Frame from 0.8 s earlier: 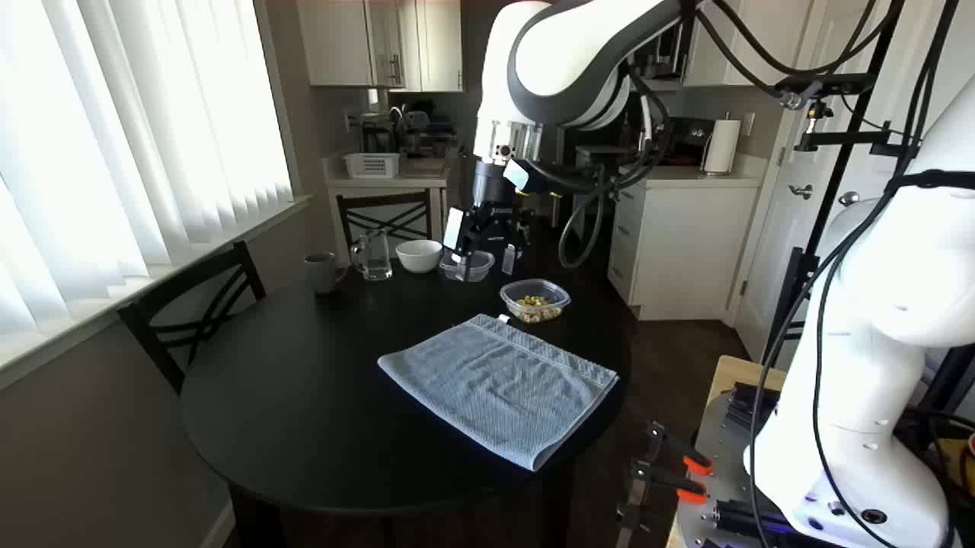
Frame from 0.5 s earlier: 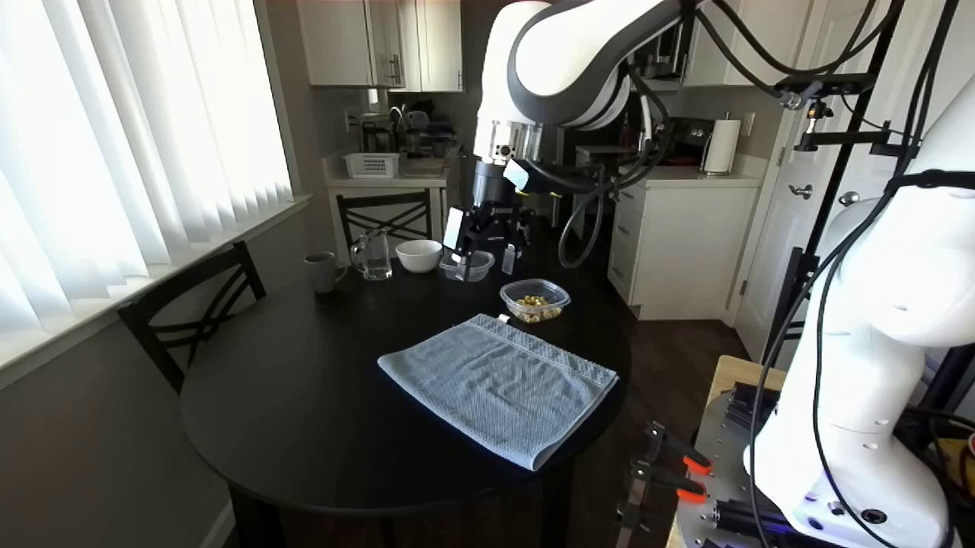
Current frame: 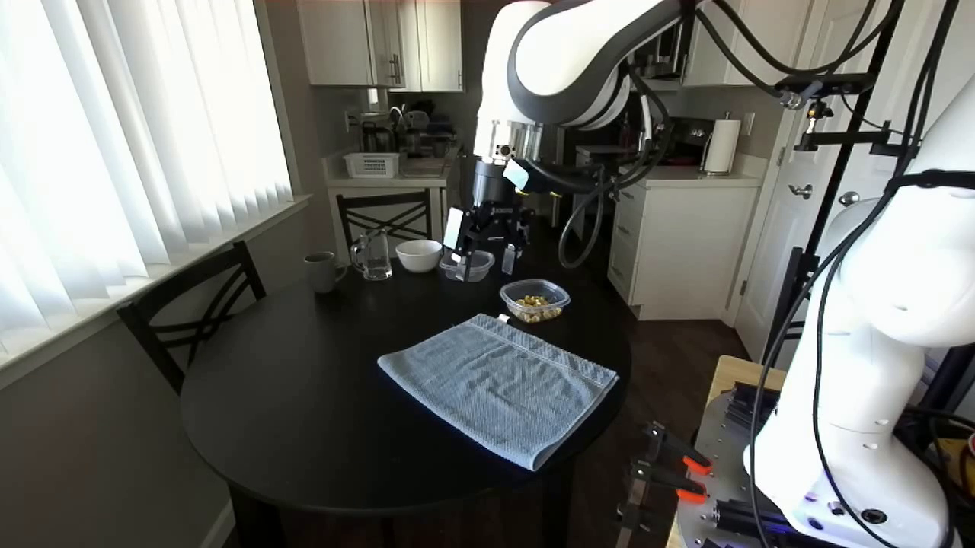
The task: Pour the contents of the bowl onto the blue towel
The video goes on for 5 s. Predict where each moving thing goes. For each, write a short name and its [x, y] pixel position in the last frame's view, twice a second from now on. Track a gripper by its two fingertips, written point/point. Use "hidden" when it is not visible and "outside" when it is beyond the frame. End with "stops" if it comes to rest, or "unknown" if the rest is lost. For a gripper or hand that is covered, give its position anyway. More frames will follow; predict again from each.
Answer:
gripper: [506, 273]/[463, 279] [531, 252]/[493, 260] [548, 256]/[514, 262] [549, 258]/[517, 268] [551, 253]/[521, 264] [533, 253]/[505, 259] [529, 254]/[502, 260] [525, 260]/[498, 266] [521, 279]/[494, 284] [511, 296]/[485, 301] [515, 307]/[494, 311]

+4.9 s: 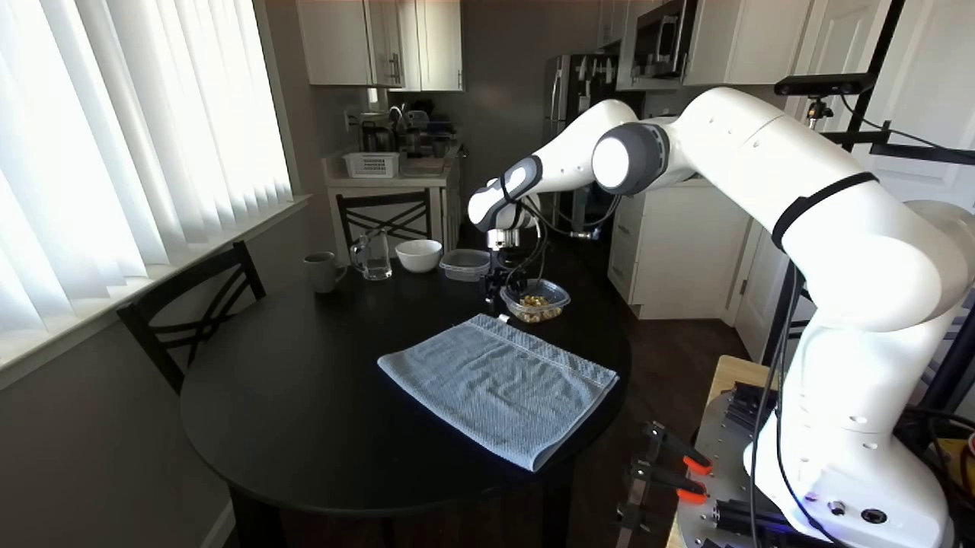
clear plastic bowl: [535, 300] [532, 300] [531, 295] [529, 290] [507, 279] [487, 269] [473, 269] [478, 279] [494, 288] [495, 293] [493, 305]
yellow and white snack pieces: [535, 307] [532, 309] [531, 304] [529, 299] [509, 289] [490, 281] [475, 286] [477, 298] [492, 309] [492, 320] [487, 336]
gripper: [516, 307]/[493, 311] [507, 305]/[496, 307] [502, 301]/[500, 301] [507, 291]/[505, 292] [494, 277]/[492, 277] [464, 259]/[462, 258] [448, 255]/[447, 254] [467, 267]/[467, 265] [485, 272]/[485, 270] [495, 273]/[495, 272] [498, 276]/[499, 274]

